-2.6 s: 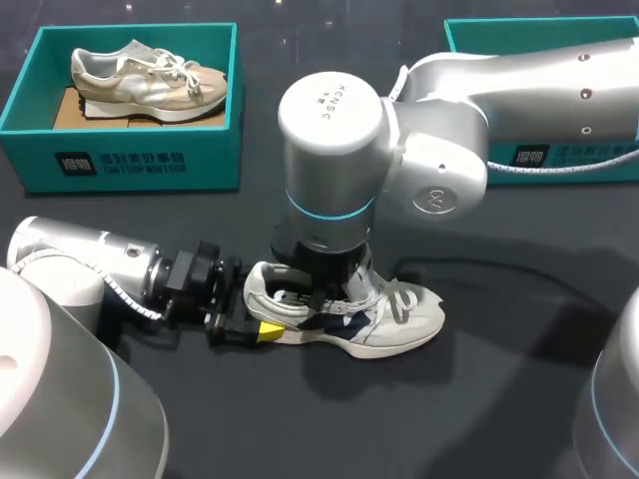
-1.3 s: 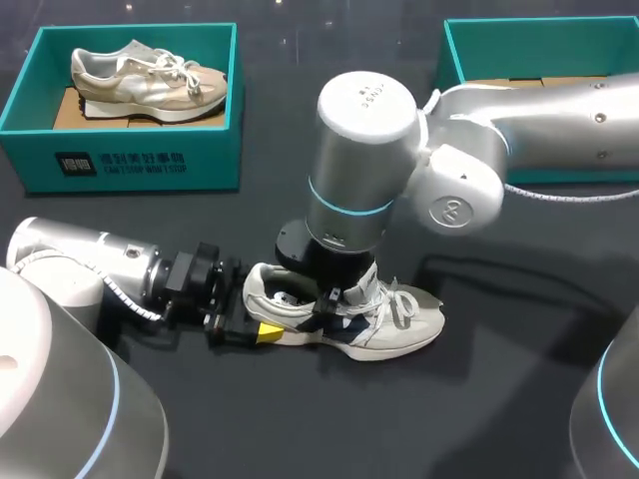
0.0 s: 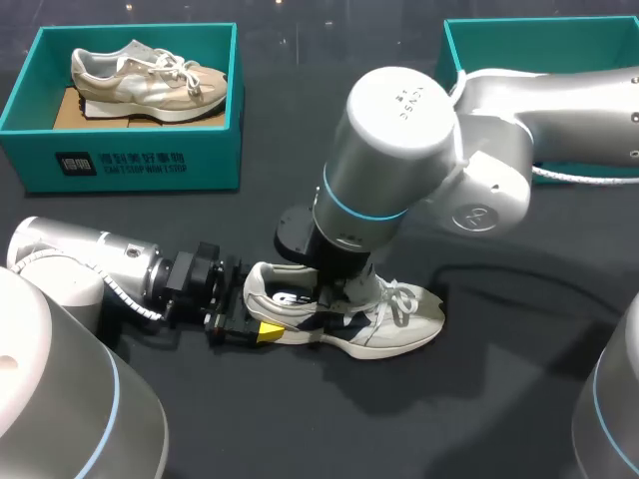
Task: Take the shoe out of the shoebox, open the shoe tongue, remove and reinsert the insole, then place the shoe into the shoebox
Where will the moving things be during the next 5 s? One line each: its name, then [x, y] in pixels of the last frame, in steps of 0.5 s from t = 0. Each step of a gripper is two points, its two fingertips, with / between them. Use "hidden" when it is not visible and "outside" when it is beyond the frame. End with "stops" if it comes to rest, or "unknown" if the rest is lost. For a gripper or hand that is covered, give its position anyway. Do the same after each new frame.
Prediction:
black and blue insole: [342, 313] [342, 313] [342, 314] [342, 316] [342, 313] [342, 308] [342, 302] [331, 294] [320, 287] [311, 283] [305, 279]
robot's right gripper: [320, 298]/[322, 290] [320, 314]/[326, 296] [326, 322]/[334, 301] [326, 329]/[331, 318] [328, 327]/[331, 317] [338, 310]/[338, 308] [341, 297]/[341, 295] [336, 283]/[336, 282] [304, 270]/[303, 268] [296, 276]/[295, 254] [297, 275]/[296, 255]

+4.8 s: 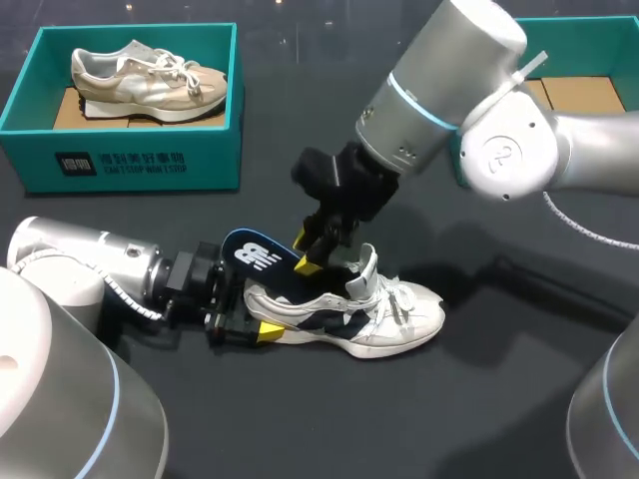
black and blue insole: [305, 279] [305, 279] [305, 280] [295, 273] [284, 259] [285, 237] [301, 215] [323, 198] [347, 200] [377, 219] [393, 230]
robot's right gripper: [299, 274]/[298, 256] [289, 278]/[288, 259] [282, 287]/[281, 276] [274, 283]/[274, 281] [257, 271]/[256, 269] [239, 239]/[238, 237] [265, 214]/[265, 212] [293, 198]/[292, 196] [331, 182]/[329, 181] [354, 191]/[353, 189] [373, 204]/[373, 203]

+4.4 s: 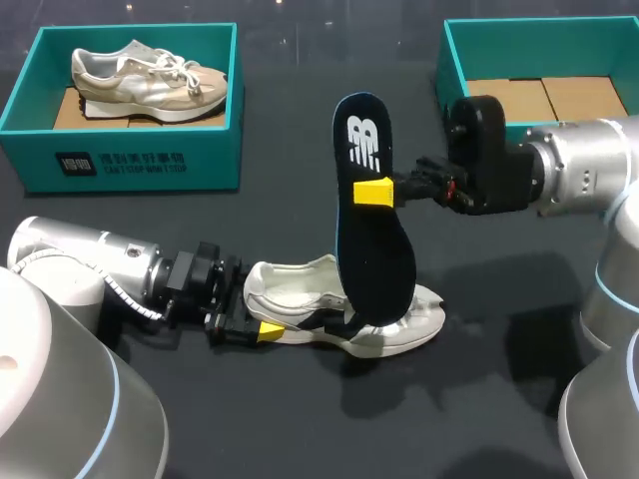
black and blue insole: [372, 217] [391, 227] [398, 238] [408, 249] stops
robot's left gripper: [290, 290]/[283, 330] [290, 290]/[283, 330] [290, 290]/[283, 330] [290, 290]/[283, 330] [281, 288]/[273, 331] [246, 281]/[235, 327] [247, 272]/[238, 319] [255, 265]/[247, 312] [259, 267]/[249, 315] [269, 258]/[259, 307] [300, 242]/[290, 292]
robot's right gripper: [352, 195]/[350, 193] [370, 201]/[369, 200] [375, 214]/[374, 212] [385, 227]/[384, 225] stops

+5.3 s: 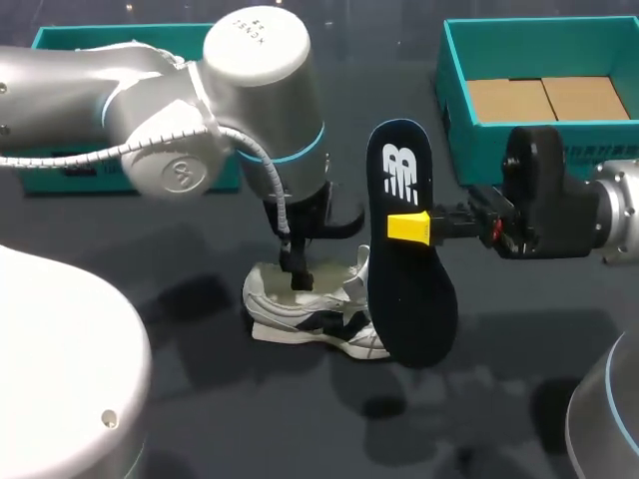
white and navy sneaker: [343, 311] [343, 311] [341, 311] [332, 308] [321, 302] [313, 291] [312, 294] [309, 305] [316, 311] [323, 320] [326, 323]
robot's left gripper: [314, 242]/[307, 290] [328, 262]/[324, 295] [326, 283]/[325, 289] [326, 282]/[325, 283] [321, 274]/[320, 275] [316, 252]/[314, 253] [314, 255]/[312, 256] [320, 269]/[318, 270] [332, 281]/[330, 282] [338, 296]/[337, 296] [346, 303]/[344, 303]

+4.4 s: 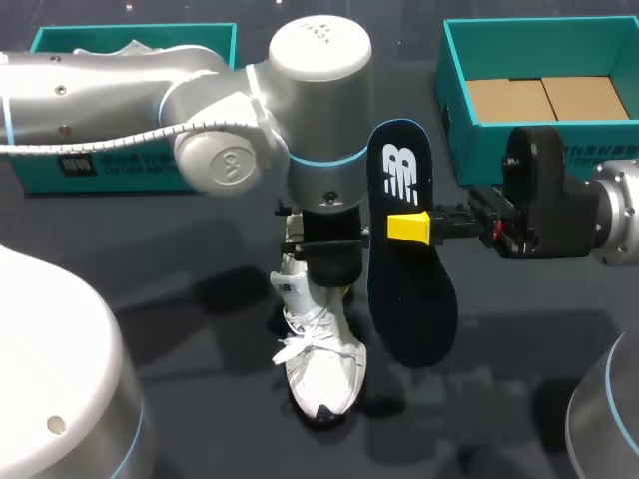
black and blue insole: [409, 249] [409, 249] [409, 249] [409, 249] [409, 249] [409, 249] [415, 236] [428, 204] [442, 172] [438, 151] [423, 145]
robot's left gripper: [336, 293]/[334, 294] [345, 302]/[343, 302] [375, 293]/[343, 295] [388, 232]/[332, 248] [363, 202]/[315, 230] [365, 166]/[331, 205] [366, 135]/[341, 181] [342, 119]/[329, 166] [341, 119]/[328, 166] [340, 116]/[330, 164] [360, 111]/[348, 158]
robot's right gripper: [386, 228]/[385, 226] [386, 228]/[385, 226] [386, 228]/[385, 226] [386, 228]/[385, 226] [386, 228]/[385, 226] [386, 228]/[385, 226] [386, 228]/[385, 226] [430, 171]/[429, 170] [433, 140]/[432, 140] [424, 114]/[423, 116] [406, 105]/[405, 107]

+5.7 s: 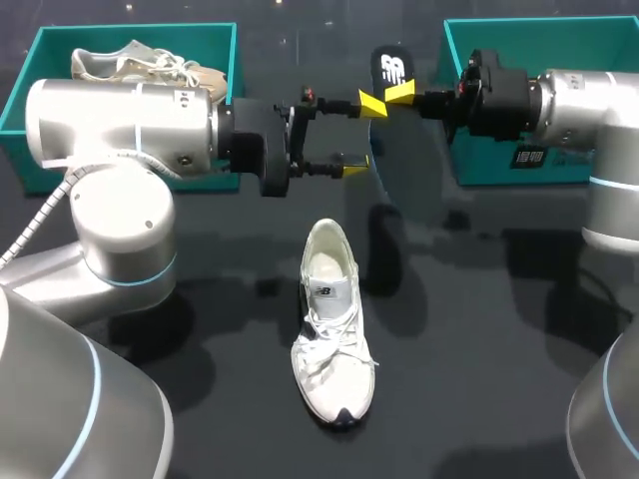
black and blue insole: [402, 140] [400, 140] [398, 141] [394, 142] [366, 143] [346, 131] [328, 114] [319, 94] [317, 87] [324, 95] [329, 103]
robot's left gripper: [383, 115]/[368, 161] [392, 124]/[379, 155] [401, 129]/[395, 145] [398, 136]/[397, 139] [367, 137]/[366, 140] [333, 139]/[333, 142] [325, 115]/[325, 119] [322, 103]/[321, 107] [317, 91]/[316, 93] [325, 88]/[324, 88] [332, 97]/[332, 95]
robot's right gripper: [384, 98]/[384, 100] [380, 99]/[380, 102] [378, 102]/[378, 105] [377, 97]/[377, 107] [406, 93]/[400, 136] [423, 96]/[414, 141] stops

